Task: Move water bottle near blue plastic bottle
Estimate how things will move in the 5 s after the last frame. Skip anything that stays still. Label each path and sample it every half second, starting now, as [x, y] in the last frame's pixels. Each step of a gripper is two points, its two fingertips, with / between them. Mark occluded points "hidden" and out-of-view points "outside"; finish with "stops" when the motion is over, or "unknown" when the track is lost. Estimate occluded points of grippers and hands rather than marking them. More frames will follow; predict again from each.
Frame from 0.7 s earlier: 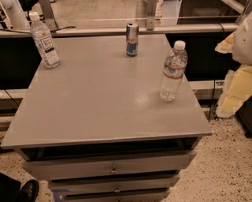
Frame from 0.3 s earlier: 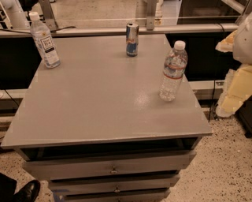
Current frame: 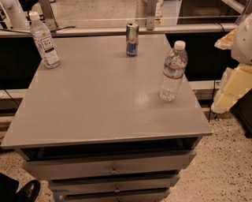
clear water bottle with red-striped label: [173, 72] [173, 72] [173, 72] [173, 72] [173, 72] [170, 72] [167, 71] [163, 70] [159, 66] [152, 60] [139, 49]
robot gripper: [215, 110]/[216, 45] [203, 101]/[212, 40] [193, 99]/[206, 45] [185, 99]/[200, 55] [176, 100]/[193, 64] [169, 93]/[182, 65] [162, 87]/[171, 66] [156, 82]/[162, 65] [152, 79]/[158, 63] [144, 74]/[151, 57] [131, 61]/[136, 47]

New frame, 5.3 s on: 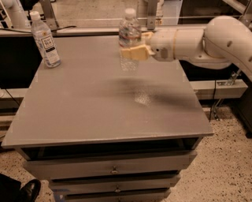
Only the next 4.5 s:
clear water bottle with red-striped label: [130, 41] [110, 36] [90, 32] [73, 32] [64, 39] [63, 43] [62, 44] [62, 45] stops
robot gripper: [122, 53]/[127, 40] [101, 47]/[107, 35] [81, 42]/[87, 31] [65, 40]/[71, 30] [56, 47]/[62, 36] [55, 50]/[61, 40] [55, 53]/[60, 42] [54, 55]/[60, 44] [50, 61]/[62, 41] [56, 64]/[78, 39]

